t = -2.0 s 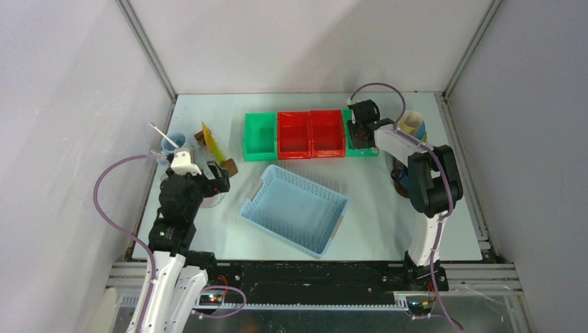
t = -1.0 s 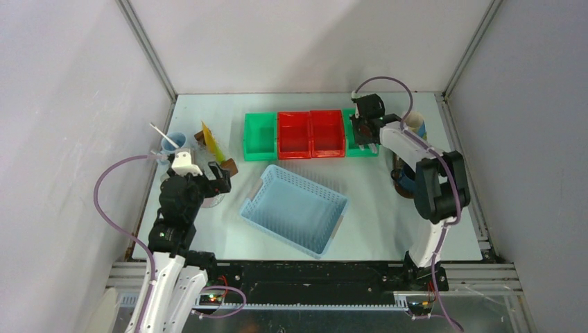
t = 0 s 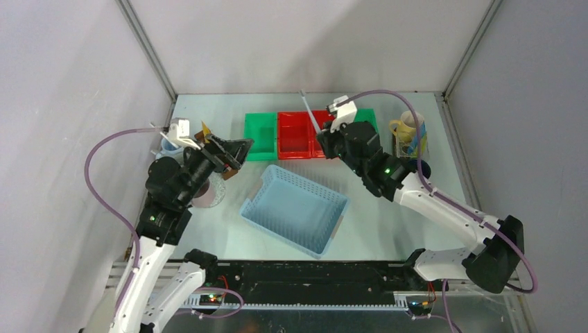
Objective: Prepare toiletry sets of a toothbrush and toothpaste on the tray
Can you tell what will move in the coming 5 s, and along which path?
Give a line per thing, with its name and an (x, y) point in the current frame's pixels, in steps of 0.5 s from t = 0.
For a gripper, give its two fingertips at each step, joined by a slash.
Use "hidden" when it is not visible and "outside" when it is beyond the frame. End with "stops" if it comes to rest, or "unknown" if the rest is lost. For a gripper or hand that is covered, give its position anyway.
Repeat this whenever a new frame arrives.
white toothbrush: (311, 113) (284, 125) (272, 134) (266, 139) (238, 144) (200, 161) (185, 182) (185, 186) (185, 190) hidden hidden
robot's left gripper: (233, 141)/(252, 139) (256, 139)/(271, 136) (265, 133)/(274, 130) (268, 130)/(268, 130) (237, 128)/(237, 128) (186, 150)/(186, 150) (168, 170)/(168, 170) (170, 172)/(172, 170) (167, 184)/(180, 168) (169, 171)/(191, 154) (201, 163)/(228, 159)
robot's right gripper: (319, 135)/(321, 134) (294, 145)/(296, 144) (284, 153)/(286, 151) (279, 157)/(283, 154) (285, 165)/(310, 147) (325, 154)/(354, 142) (343, 155)/(373, 147) (353, 156)/(383, 148) (359, 155)/(389, 148) (362, 145)/(392, 140) (362, 131)/(388, 129)

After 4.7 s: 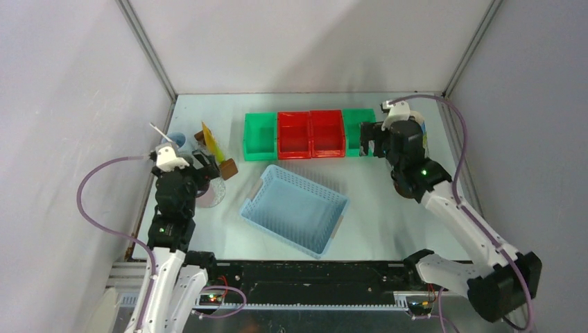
light blue toothbrush: (367, 138) (367, 138) (366, 138) (365, 138) (365, 138) (364, 138) (357, 136) (336, 131) (315, 127) (295, 135) (285, 142)
robot's left gripper: (186, 165)/(212, 155) (205, 162)/(232, 161) (203, 162)/(231, 161) (203, 163)/(230, 162) (203, 163)/(231, 162) (203, 163)/(231, 162) (203, 163)/(231, 162) (224, 160)/(247, 158) (260, 149)/(277, 149) (279, 147)/(292, 146) (288, 146)/(290, 146)
robot's right gripper: (362, 137)/(391, 134) (362, 132)/(382, 129) (361, 139)/(372, 137) (364, 144)/(371, 142) (363, 146)/(367, 145) (361, 147)/(364, 147) (364, 140)/(366, 140) (352, 137)/(355, 137) (318, 144)/(321, 144) (298, 158)/(300, 157) (292, 162)/(294, 160)

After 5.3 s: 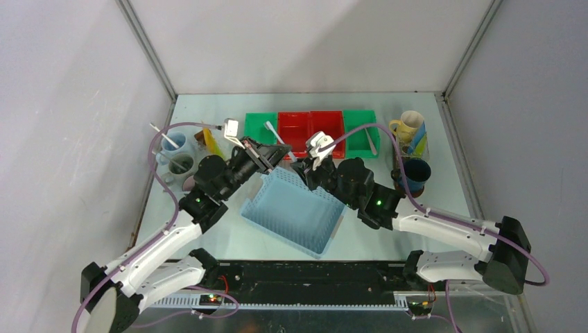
light blue toothbrush: (284, 144) (286, 151) (292, 153) (298, 156) (300, 157) (311, 150) (353, 133) (385, 125) (398, 127) (400, 130) (400, 132)
robot's left gripper: (290, 146)/(290, 146) (289, 147)/(289, 147) (298, 151)/(298, 151) (302, 154)/(302, 154) (304, 154)/(304, 154) (303, 154)/(306, 156) (284, 151)/(303, 159) (232, 135)/(256, 138) (188, 132)/(221, 130) (174, 140)/(206, 133) (171, 140)/(203, 132)
robot's right gripper: (292, 162)/(294, 160) (295, 154)/(307, 143) (289, 147)/(300, 137) (289, 148)/(298, 141) (291, 147)/(296, 143) (298, 143)/(298, 143) (343, 119)/(343, 119) (380, 117)/(380, 117) (391, 115)/(391, 114) stops

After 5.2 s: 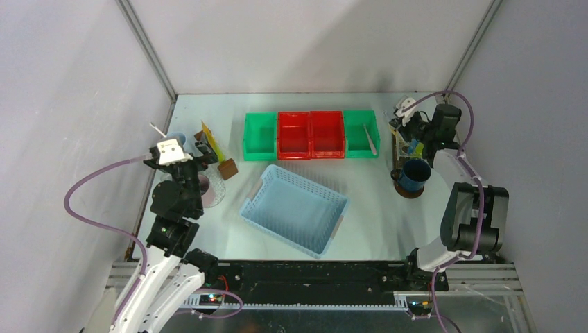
pink toothbrush: (370, 139) (370, 139) (370, 139) (370, 139) (370, 139) (370, 139) (370, 139) (369, 139) (369, 139) (365, 138) (368, 124)
robot's left gripper: (171, 140)/(203, 132) (172, 140)/(204, 132) (171, 140)/(204, 132) (172, 139)/(205, 132) (172, 139)/(204, 132) (172, 139)/(205, 132) (172, 139)/(205, 132) (172, 139)/(204, 132) (172, 139)/(204, 132) (173, 139)/(205, 132) (185, 135)/(217, 131)
robot's right gripper: (391, 120)/(391, 120) (393, 125)/(393, 125) (394, 128)/(395, 127) (395, 131)/(396, 129) (394, 132)/(397, 128) (379, 119)/(390, 111) (360, 124)/(370, 120) (364, 138)/(372, 135) (365, 144)/(372, 141) (364, 145)/(367, 144) (369, 126)/(372, 125)

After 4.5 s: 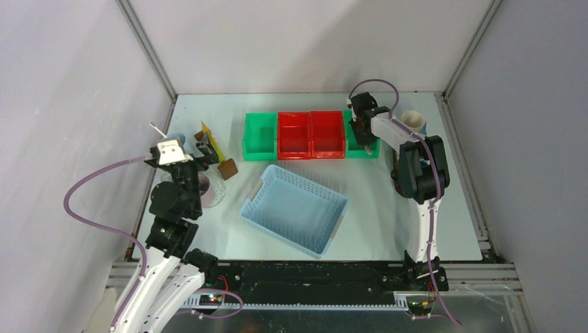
pink toothbrush: (365, 138) (368, 123) (342, 126) (314, 134) (296, 143) (290, 147) (293, 150) stops
robot's left gripper: (173, 139)/(205, 132) (187, 133)/(219, 130) (218, 125)/(247, 133) (260, 133)/(280, 149) (287, 138)/(300, 154) (303, 149)/(304, 149) (297, 148)/(297, 148) (303, 154)/(303, 154) (300, 149)/(300, 149) (297, 146)/(297, 146) (302, 151)/(302, 151)
robot's right gripper: (364, 145)/(367, 144) (369, 126)/(372, 125) (351, 136)/(354, 134) (323, 150)/(324, 147) (306, 157)/(307, 153) (302, 160)/(303, 156) (306, 161)/(310, 148) (282, 164)/(288, 153) (281, 159)/(287, 149) (287, 155)/(293, 145) (283, 149)/(289, 141)

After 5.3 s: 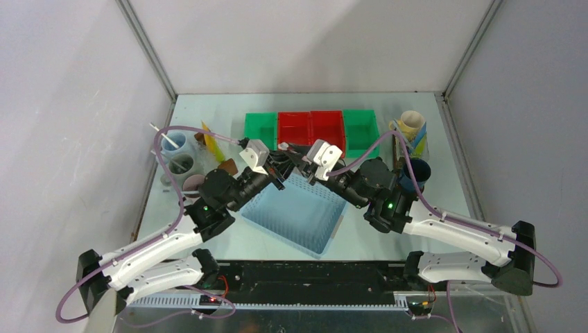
pink toothbrush: (298, 154) (310, 151) (357, 141) (389, 142) (398, 143) (401, 144) (401, 147) (402, 151) (402, 153) stops
robot's left gripper: (303, 152)/(303, 152) (299, 150)/(308, 159) (265, 145)/(290, 162) (200, 137)/(233, 142) (186, 143)/(219, 141) (200, 139)/(232, 139) (209, 137)/(239, 139) (209, 135)/(239, 138) (208, 135)/(239, 138) (200, 136)/(232, 138) (182, 145)/(216, 145)
robot's right gripper: (284, 148)/(287, 143) (297, 144)/(297, 144) (347, 133)/(347, 132) (379, 133)/(379, 133) (387, 129)/(387, 129) (389, 133)/(389, 133) (389, 134)/(389, 134) (391, 138)/(391, 138) (390, 143)/(391, 139) (387, 150)/(399, 125) (392, 146)/(410, 119)

